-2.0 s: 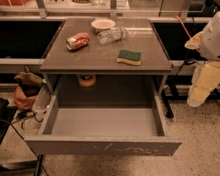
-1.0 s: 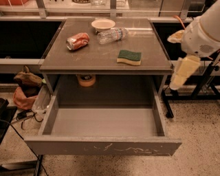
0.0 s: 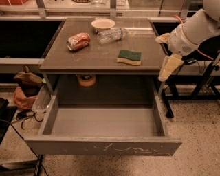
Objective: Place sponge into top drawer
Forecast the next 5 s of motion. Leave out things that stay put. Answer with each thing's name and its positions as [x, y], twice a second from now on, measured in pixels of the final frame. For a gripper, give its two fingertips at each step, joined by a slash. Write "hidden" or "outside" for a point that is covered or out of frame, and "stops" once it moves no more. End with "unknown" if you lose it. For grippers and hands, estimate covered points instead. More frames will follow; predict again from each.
green and yellow sponge: [129, 57] [129, 57] [129, 57] [129, 57] [129, 57] [128, 56] [125, 54] [128, 52] [128, 51] [126, 54] [124, 58]
robot gripper with yellow fingers: [156, 40]/[161, 80] [150, 37]/[156, 75] [143, 34]/[150, 70] [137, 33]/[145, 67] [131, 37]/[140, 66] [128, 42]/[135, 64] [128, 46]/[132, 58] [132, 44]/[135, 57] [132, 43]/[136, 57] [131, 47]/[134, 61] [130, 51]/[132, 67]

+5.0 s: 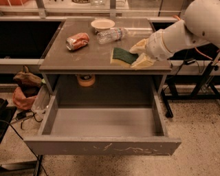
green and yellow sponge: [124, 58] [122, 82] [119, 92] [116, 96] [112, 103] [108, 111] [106, 113] stops
robot gripper with yellow fingers: [130, 51]/[132, 67] [127, 75]/[129, 91] [124, 85]/[126, 101] [122, 89]/[123, 105] [117, 97]/[118, 112] [113, 105]/[113, 119] [111, 108]/[111, 121] [111, 107]/[111, 122] [111, 107]/[110, 122] [119, 101]/[117, 126] [128, 96]/[124, 131]

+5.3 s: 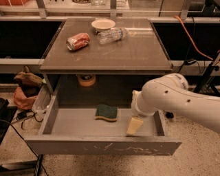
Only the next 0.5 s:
robot gripper with yellow fingers: [134, 92]/[129, 134] [162, 78]/[150, 132]

